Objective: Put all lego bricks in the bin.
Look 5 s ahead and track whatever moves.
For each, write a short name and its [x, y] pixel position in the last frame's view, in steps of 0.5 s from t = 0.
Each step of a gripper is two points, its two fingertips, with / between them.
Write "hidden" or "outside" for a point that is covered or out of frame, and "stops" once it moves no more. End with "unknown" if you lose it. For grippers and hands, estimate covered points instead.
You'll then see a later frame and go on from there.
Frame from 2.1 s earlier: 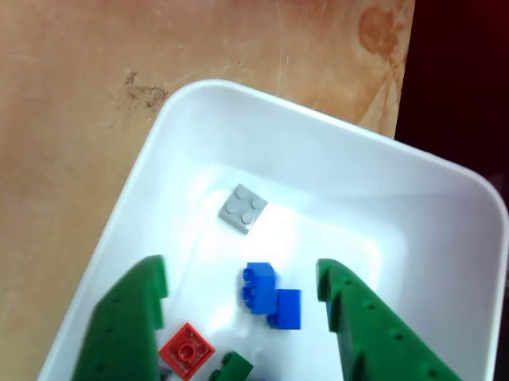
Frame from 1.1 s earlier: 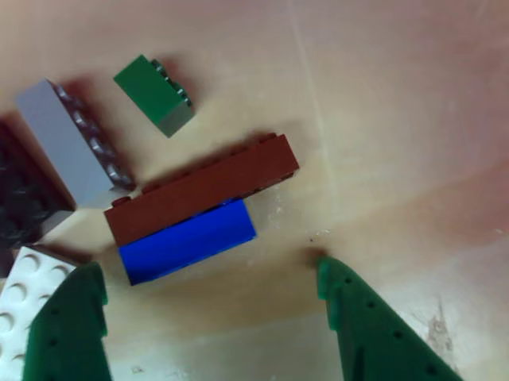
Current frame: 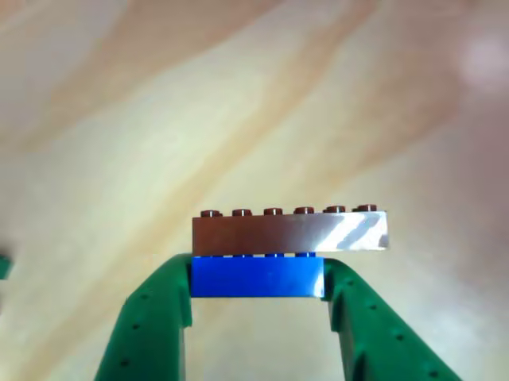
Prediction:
joined brown and blue lego bricks: [280, 250] [280, 250] hidden hidden hidden hidden [306, 228] hidden hidden hidden hidden
long white lego brick: hidden hidden hidden hidden [289, 234] [283, 241] [251, 266] [427, 331] hidden hidden hidden
square blue lego brick: hidden hidden hidden hidden [110, 266] [2, 246] hidden hidden hidden hidden [237, 303]
square blue lego brick: hidden [173, 222] hidden hidden hidden hidden [214, 194] hidden hidden hidden hidden
red 2x4 lego brick: hidden hidden hidden hidden [28, 284] hidden hidden hidden hidden hidden [108, 217]
gray 2x4 lego brick: hidden hidden hidden hidden [87, 210] hidden hidden hidden hidden hidden [247, 215]
gray 2x4 lego brick: hidden hidden hidden hidden [188, 56] [3, 125] hidden [2, 84] [136, 126] [303, 179] [423, 206]
black 2x4 lego brick: hidden hidden hidden hidden [125, 113] hidden hidden hidden hidden hidden [347, 213]
small green lego brick: [2, 267] hidden hidden hidden [275, 3] [2, 56] hidden [4, 22] [157, 70] [349, 130] [488, 165]
green gripper: [188, 254]/[327, 259] [188, 255]/[327, 260] [64, 270]/[321, 258] [150, 262]/[322, 258] [236, 255]/[323, 257] [242, 255]/[323, 259] [185, 255]/[322, 259] [47, 278]/[322, 259] [60, 276]/[322, 260] [114, 265]/[322, 260] [166, 256]/[322, 260]

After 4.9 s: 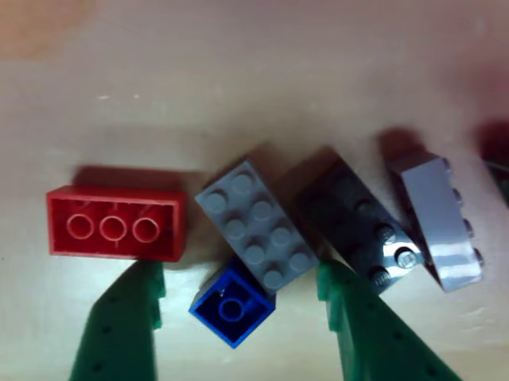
square blue lego brick: [232, 304] [254, 297] [276, 289] [289, 285] hidden hidden hidden hidden hidden hidden hidden
red 2x4 lego brick: [116, 224] [78, 192] [39, 160] [16, 141] hidden hidden [128, 235] [226, 271] [249, 250] [231, 235] [244, 249]
gray 2x4 lego brick: [257, 226] [209, 170] [162, 114] [134, 81] hidden hidden [271, 219] [389, 276] [405, 257] [360, 224] [320, 194]
gray 2x4 lego brick: [437, 221] [364, 149] [291, 77] [247, 33] hidden hidden [387, 220] [501, 294] hidden [488, 223] [445, 196]
black 2x4 lego brick: [360, 225] [299, 162] [238, 98] [201, 60] hidden hidden [336, 224] [458, 292] [479, 272] [441, 241] [396, 208]
small green lego brick: [503, 179] [430, 111] [356, 44] [313, 4] hidden hidden [414, 178] hidden hidden hidden hidden
green gripper: [158, 256]/[322, 260] [195, 256]/[323, 259] [232, 255]/[324, 259] [216, 258]/[324, 259] [122, 267]/[322, 258] [63, 271]/[321, 258] [126, 259]/[321, 259] [122, 259]/[321, 259] [139, 257]/[322, 259] [161, 255]/[323, 259] [174, 254]/[324, 258]

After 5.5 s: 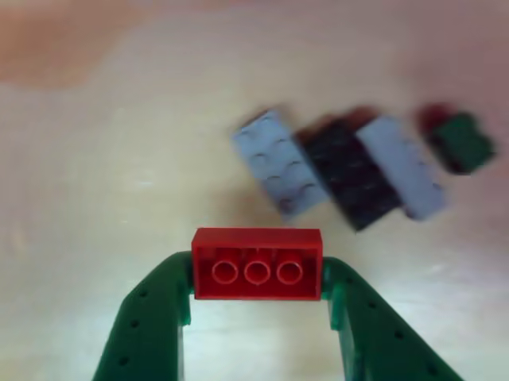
joined brown and blue lego bricks: hidden hidden [161, 339] [465, 371] hidden hidden hidden hidden hidden hidden [314, 378]
square blue lego brick: hidden hidden [102, 308] [366, 308] hidden hidden hidden hidden hidden hidden [231, 360]
red 2x4 lego brick: [257, 264] [257, 266] [252, 329] [507, 376] hidden hidden hidden hidden hidden hidden hidden
gray 2x4 lego brick: [280, 164] hidden hidden hidden [140, 174] [213, 166] [249, 242] [289, 227] [289, 229] [289, 255] [288, 353]
gray 2x4 lego brick: [402, 168] hidden hidden hidden [229, 158] [355, 158] [434, 213] [438, 206] [251, 242] hidden hidden
black 2x4 lego brick: [352, 175] hidden hidden hidden [193, 171] [296, 168] [371, 226] [397, 237] [233, 262] hidden hidden
small green lego brick: [463, 144] hidden hidden hidden [272, 131] [416, 134] [476, 209] hidden hidden hidden hidden
green gripper: [188, 252]/[326, 257] [188, 255]/[326, 260] [113, 261]/[321, 258] [158, 255]/[321, 257] [157, 254]/[321, 257] [138, 256]/[321, 257] [164, 255]/[323, 258] [254, 254]/[324, 257] [253, 255]/[323, 258] [232, 256]/[323, 259] [158, 256]/[321, 259]

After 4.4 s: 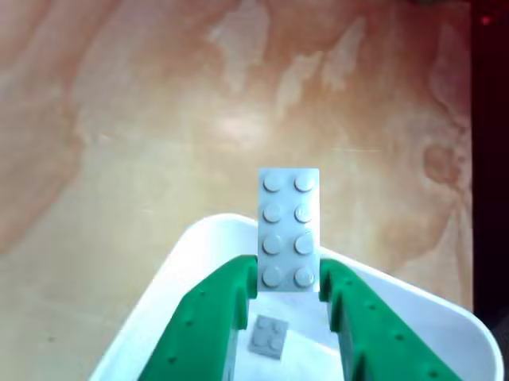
joined brown and blue lego bricks: hidden [314, 378] hidden hidden hidden hidden hidden hidden [235, 365] [432, 338] hidden
square blue lego brick: hidden [231, 360] hidden hidden hidden hidden hidden hidden [155, 319] [381, 278] hidden
gray 2x4 lego brick: [289, 230] [288, 353] hidden hidden hidden hidden hidden hidden [223, 325] [442, 291] hidden
gray 2x4 lego brick: hidden hidden [284, 53] [248, 125] [258, 245] [284, 214] [289, 223] [293, 230] [293, 231] hidden hidden
black 2x4 lego brick: hidden hidden [260, 81] [218, 165] [225, 287] [224, 297] [244, 309] [256, 316] [256, 317] hidden hidden
small green lego brick: hidden hidden [315, 44] [297, 116] [306, 229] [340, 207] [301, 187] [153, 256] hidden hidden [127, 47]
green gripper: [253, 256]/[323, 259] [148, 257]/[321, 260] [196, 253]/[321, 259] [183, 253]/[321, 258] [191, 252]/[321, 257] [196, 252]/[321, 257] [215, 253]/[322, 258] [227, 254]/[322, 259] [227, 253]/[322, 258] [148, 258]/[322, 259] [122, 259]/[321, 258]

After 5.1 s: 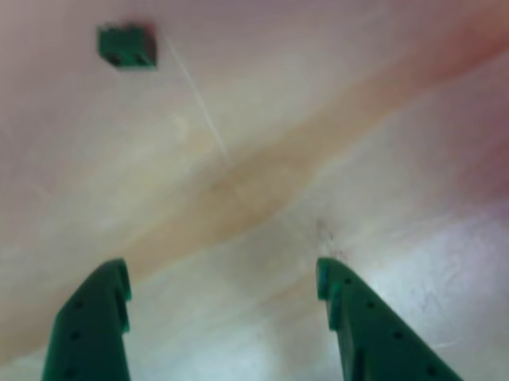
small green lego brick: [127, 47] [150, 151] [225, 264] [249, 256] [288, 252] [289, 253] hidden hidden hidden hidden hidden
green gripper: [121, 260]/[321, 258] [131, 257]/[321, 258] [157, 254]/[321, 257] [210, 254]/[322, 257] [253, 255]/[322, 259] [253, 257]/[323, 261] [269, 258]/[322, 260] [289, 260]/[322, 259] [289, 261]/[321, 260] [245, 257]/[321, 260] [228, 255]/[321, 260]

